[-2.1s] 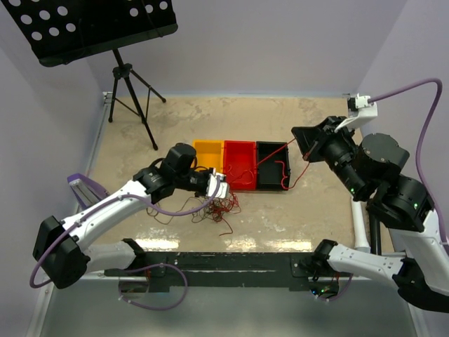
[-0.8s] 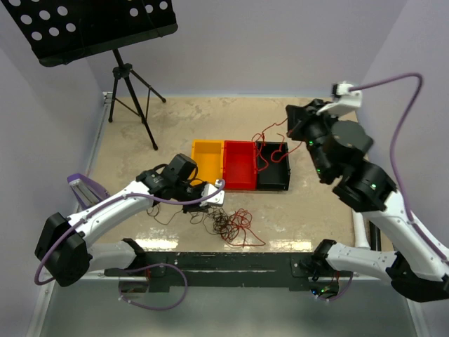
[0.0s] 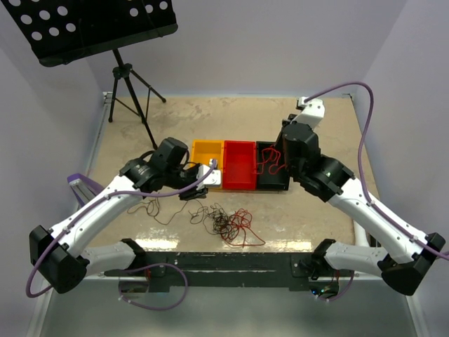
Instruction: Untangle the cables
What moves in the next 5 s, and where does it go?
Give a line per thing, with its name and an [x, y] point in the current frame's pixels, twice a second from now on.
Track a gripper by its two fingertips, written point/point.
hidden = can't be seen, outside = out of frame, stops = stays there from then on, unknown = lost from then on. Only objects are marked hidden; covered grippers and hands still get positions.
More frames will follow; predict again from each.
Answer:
thick red cable: [271, 160] [269, 163] [269, 165] [268, 165] [267, 165] [268, 166] [270, 167] [272, 170] stops
thin black cable: [161, 210] [161, 210] [161, 210] [161, 210] [161, 210] [161, 210] [161, 210] [161, 210] [161, 210] [161, 209] [175, 194]
robot's left gripper: [206, 188]/[206, 196] [206, 183]/[206, 193] [205, 183]/[206, 193] [205, 183]/[206, 192] [204, 183]/[205, 193] [202, 184]/[203, 193] [202, 184]/[203, 194] [190, 200]/[190, 210] [180, 203]/[181, 214] [177, 213]/[178, 219] [183, 179]/[183, 179]
robot's right gripper: [286, 126]/[286, 126] [285, 132]/[285, 132] [288, 130]/[288, 130] [276, 137]/[276, 137] [265, 126]/[265, 126] [283, 138]/[283, 138] [285, 142]/[285, 142] [269, 144]/[287, 149] [256, 166]/[274, 169] [257, 171]/[275, 175] [247, 173]/[265, 174]

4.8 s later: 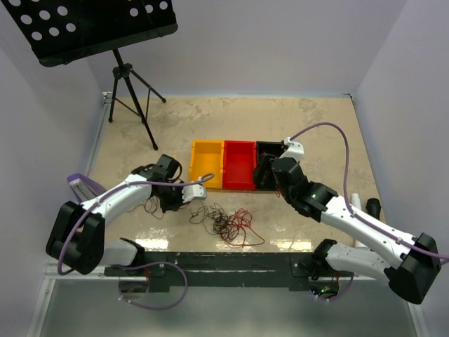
thin black cable: [161, 207] [193, 178] [188, 171] [172, 161] [162, 120] [192, 125] [210, 131] [211, 146] [206, 160] [204, 164] [208, 165]
thick red cable: [240, 227] [240, 227] [238, 228] [235, 229] [232, 229] stops
thin black cable: [220, 223] [223, 223] [221, 225] [216, 229] [210, 232] stops
thin red cable: [232, 224] [232, 224] [231, 227] [229, 229] [227, 229] stops
robot's left gripper: [177, 209]/[177, 209] [183, 161]/[183, 161] [179, 139]/[179, 139] [173, 117]/[173, 117] [127, 55]/[127, 55] [184, 108]/[184, 108] [200, 114]/[200, 114] [210, 120]/[210, 120] [199, 149]/[199, 149] [191, 160]/[191, 160] [206, 157]/[206, 157]
robot's right gripper: [254, 171]/[272, 174] [232, 178]/[248, 175] [205, 213]/[218, 207] [212, 228]/[212, 228] [201, 234]/[201, 234] [204, 220]/[208, 219] [227, 207]/[229, 207] [240, 203]/[243, 203] [245, 203]/[248, 203] stops

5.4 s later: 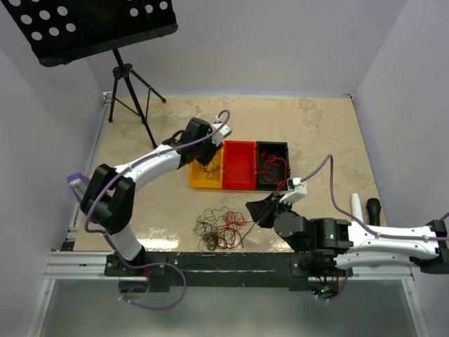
thick red cable: [230, 229] [230, 229] [230, 229] [231, 229] [232, 229] [234, 229] [238, 221] [244, 211] [242, 202] [246, 193] [247, 192]
thin black cable: [210, 232] [210, 232] [210, 232] [212, 233] [216, 235] [220, 237] [230, 233] [241, 227] [243, 220] [250, 213] [250, 213]
thin red cable: [225, 230] [225, 230] [225, 230] [226, 231] [227, 232] [229, 232] [233, 227] [238, 220] [230, 214] [232, 207] [231, 208]
thin dark cable: [207, 223] [207, 223] [207, 223] [208, 225] [210, 227] [212, 230] [214, 227] [218, 225] [216, 223] [220, 218] [222, 220]
robot's left gripper: [206, 151]/[212, 157] [208, 142]/[219, 161] [208, 180]/[211, 192] [205, 193]/[206, 205] [207, 207]/[207, 226] [207, 218]/[207, 229] [224, 200]/[222, 219] [231, 197]/[230, 213] [228, 195]/[226, 208] [222, 209]/[222, 209] [219, 198]/[213, 217]
robot's right gripper: [247, 203]/[249, 204] [241, 204]/[253, 206] [237, 223]/[248, 226] [237, 221]/[247, 224] [236, 212]/[244, 215] [239, 212]/[239, 212] [246, 204]/[246, 204] [245, 191]/[245, 191] [243, 183]/[243, 183] [251, 171]/[251, 171] [250, 171]/[250, 171]

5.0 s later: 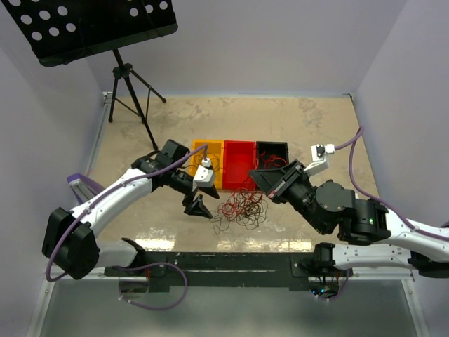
thick red cable: [247, 192] [256, 181] [271, 176] [275, 183] [279, 187] [284, 187] [287, 187] [289, 187] stops
thin black cable: [250, 213] [255, 206] [273, 204] [276, 209] [279, 209] [286, 206] [291, 206] [293, 206] [295, 206] [299, 204] [296, 205]
thin red cable: [231, 208] [237, 203] [249, 213] [252, 216] [256, 214] [265, 212] [271, 211] [275, 210] [273, 212] [279, 208] [272, 211]
thin dark cable: [222, 220] [226, 217] [245, 224] [247, 226] [249, 227] [252, 224] hidden hidden [253, 204] [236, 181] [238, 171]
robot's left gripper: [219, 198]/[213, 216] [224, 208]/[218, 231] [221, 214]/[221, 214] [222, 200]/[221, 211] [221, 203]/[215, 215] [241, 222]/[232, 232] [258, 229]/[248, 237] [263, 229]/[260, 231] [249, 220]/[249, 220] [223, 191]/[223, 191] [245, 169]/[245, 169]
robot's right gripper: [250, 171]/[250, 171] [259, 160]/[259, 160] [277, 155]/[277, 155] [281, 163]/[281, 163] [283, 169]/[283, 169] [297, 165]/[297, 165] [299, 166]/[299, 166] [298, 168]/[298, 168] [301, 167]/[301, 167] [306, 162]/[306, 162] [307, 165]/[307, 165]

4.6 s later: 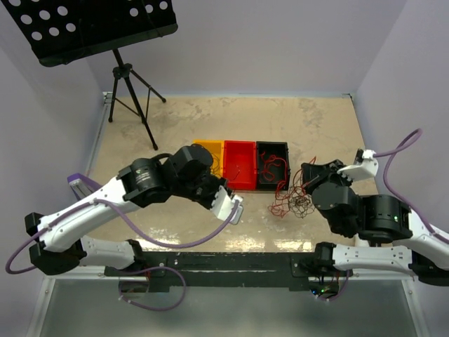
thick red cable: [294, 185] [292, 185] [290, 184] [256, 186] [224, 189] [220, 188] [214, 180] [214, 182] [216, 180] [220, 176] [257, 157]
thin black cable: [300, 204] [295, 206] [290, 204] [259, 203] [231, 203] [234, 204] [218, 200] [220, 193] [222, 192] [222, 196] [230, 197]
thin red cable: [280, 207] [270, 211] [266, 209] [238, 212] [214, 217] [221, 222] [196, 210] [205, 211] [212, 211] [209, 210] [200, 209]
thin dark cable: [234, 178] [238, 170] [239, 168] [239, 168] [239, 168] hidden hidden hidden hidden [239, 168] [239, 168]
robot's left gripper: [227, 192]/[227, 192] [248, 167]/[248, 167] [244, 147]/[250, 159] [233, 133]/[241, 153] [201, 171]/[201, 194] [209, 178]/[208, 194] [214, 186]/[210, 202] [212, 184]/[212, 184] [210, 181]/[210, 182] [208, 185]/[208, 185] [200, 192]/[200, 192]
robot's right gripper: [304, 164]/[304, 164] [306, 165]/[306, 165] [302, 163]/[302, 163] [280, 160]/[280, 160] [219, 166]/[219, 166] [213, 161]/[213, 161] [213, 161]/[213, 161] [209, 161]/[209, 161] [214, 157]/[214, 157] [223, 154]/[223, 154] [258, 135]/[258, 135]

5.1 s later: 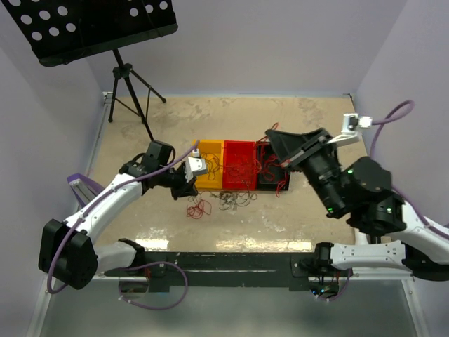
thick red cable: [264, 154] [292, 144] [299, 128] [364, 120] [330, 135] [278, 151] [272, 155] [271, 160] [270, 166] [270, 172] [270, 175]
thin black cable: [232, 197] [230, 191] [225, 178] [211, 209] [213, 204] [214, 204] [214, 204] [214, 204] [214, 204] [215, 205] [218, 206]
robot's left gripper: [198, 193]/[198, 193] [185, 198]/[185, 198] [179, 200]/[179, 200] [165, 210]/[165, 210] [171, 200]/[171, 200] [180, 188]/[180, 188] [179, 189]/[179, 189] [179, 188]/[179, 188] [180, 188]/[180, 188] [182, 184]/[182, 184] [183, 175]/[183, 175]
robot's right gripper: [269, 130]/[269, 130] [325, 108]/[325, 108] [322, 96]/[322, 96] [413, 71]/[413, 71] [332, 103]/[332, 103] [281, 124]/[281, 124] [274, 120]/[274, 120] [275, 132]/[275, 132] [270, 147]/[270, 147] [259, 148]/[273, 151] [233, 161]/[247, 159]

